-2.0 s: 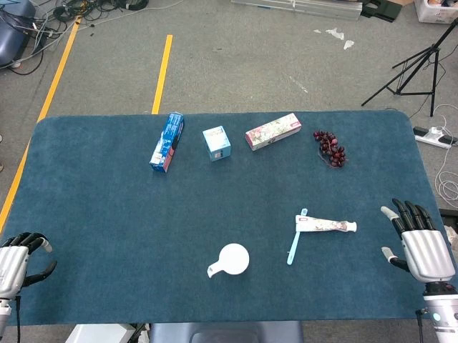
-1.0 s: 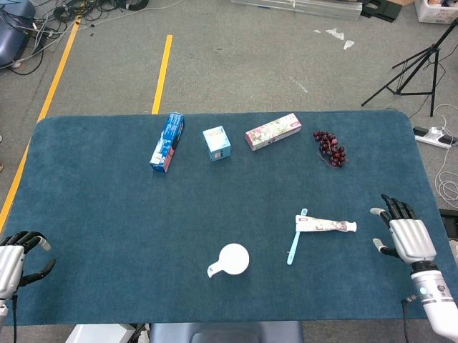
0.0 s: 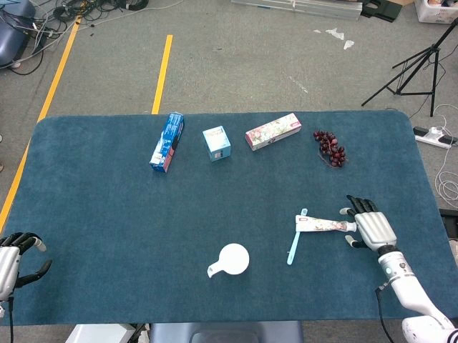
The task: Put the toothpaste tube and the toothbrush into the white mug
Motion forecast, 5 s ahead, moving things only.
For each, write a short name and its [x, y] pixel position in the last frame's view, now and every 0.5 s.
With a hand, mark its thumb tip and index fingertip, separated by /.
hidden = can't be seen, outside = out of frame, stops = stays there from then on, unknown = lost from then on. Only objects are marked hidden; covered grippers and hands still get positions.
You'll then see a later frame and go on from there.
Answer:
floral toothpaste tube: [324, 225] [324, 225] [323, 225] [316, 222] [300, 217] [275, 215] [258, 220] [253, 233] [252, 242] [250, 249] [246, 249]
right robot hand: [347, 237]/[341, 212] [338, 232]/[335, 219] [334, 229]/[333, 220] [328, 225]/[327, 216] [310, 219]/[308, 209] [285, 216]/[283, 207] [270, 220]/[267, 212] [263, 232]/[260, 223] [262, 240]/[259, 231] [259, 247]/[254, 239] [254, 245]/[250, 238]

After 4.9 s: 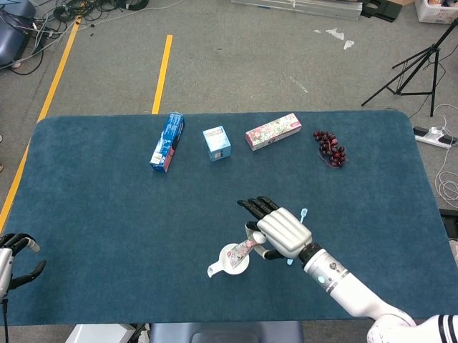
floral toothpaste tube: [246, 249] [246, 249] [246, 249] [244, 252] [241, 254] [238, 255] [235, 257] [234, 258] [234, 258] [236, 256] [236, 254]
right robot hand: [254, 245]/[250, 238] [253, 245]/[249, 238] [253, 247]/[248, 240] [251, 250]/[246, 243] [247, 252]/[242, 245] [245, 254]/[239, 247] [241, 256]/[235, 248] [240, 258]/[233, 249] [240, 258]/[222, 239] [242, 255]/[220, 230] [248, 251]/[227, 226]

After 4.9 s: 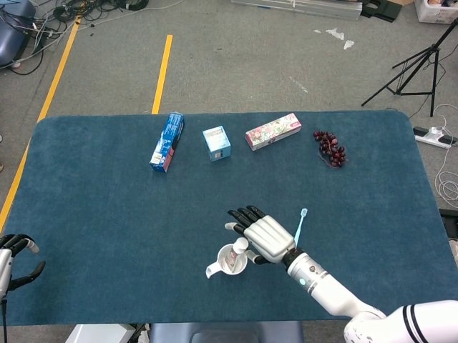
right robot hand: [247, 252]/[225, 227] [252, 249]/[232, 223] [288, 243]/[269, 216] [313, 262]/[302, 249] [327, 267]/[316, 260] [323, 268]/[310, 257] [315, 268]/[300, 257] [309, 269]/[294, 257] [305, 265]/[291, 253] [302, 260]/[288, 247] [303, 254]/[291, 243]

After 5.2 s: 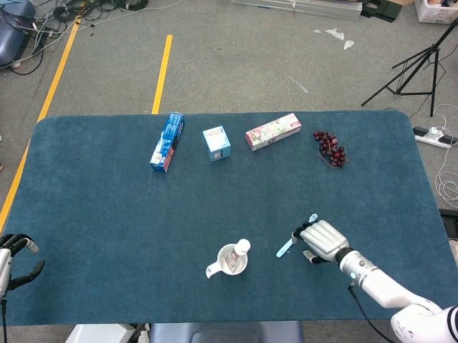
light blue toothbrush: [296, 237] [296, 237] [296, 237] [296, 237] [296, 237] [297, 237] [298, 237] [300, 234] [298, 229] [294, 225] [290, 220]
right robot hand: [304, 252]/[294, 242] [303, 258]/[288, 243] [299, 257]/[284, 243] [294, 257]/[281, 242] [291, 255]/[280, 242] [290, 252]/[286, 246] [291, 251]/[288, 246] [292, 248]/[290, 242] [292, 242]/[290, 236] [291, 239]/[288, 232] [290, 235]/[286, 228]

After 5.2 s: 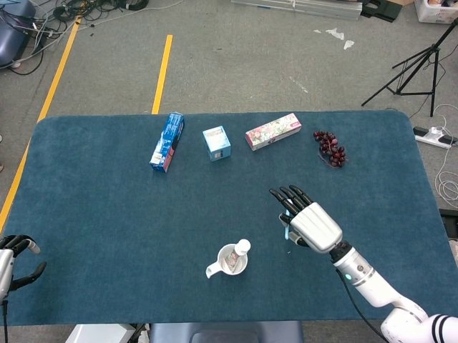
light blue toothbrush: [288, 219] [271, 217] [251, 227] [236, 245] [232, 257] [231, 265] [233, 267] [235, 269] stops
right robot hand: [289, 234]/[284, 226] [276, 233]/[271, 224] [257, 242]/[252, 233] [244, 259]/[238, 249] [238, 269]/[234, 258] [235, 275]/[233, 263] [237, 275]/[235, 263] [240, 275]/[234, 259] [244, 273]/[228, 245] [253, 265]/[236, 235] [287, 254]/[270, 224]

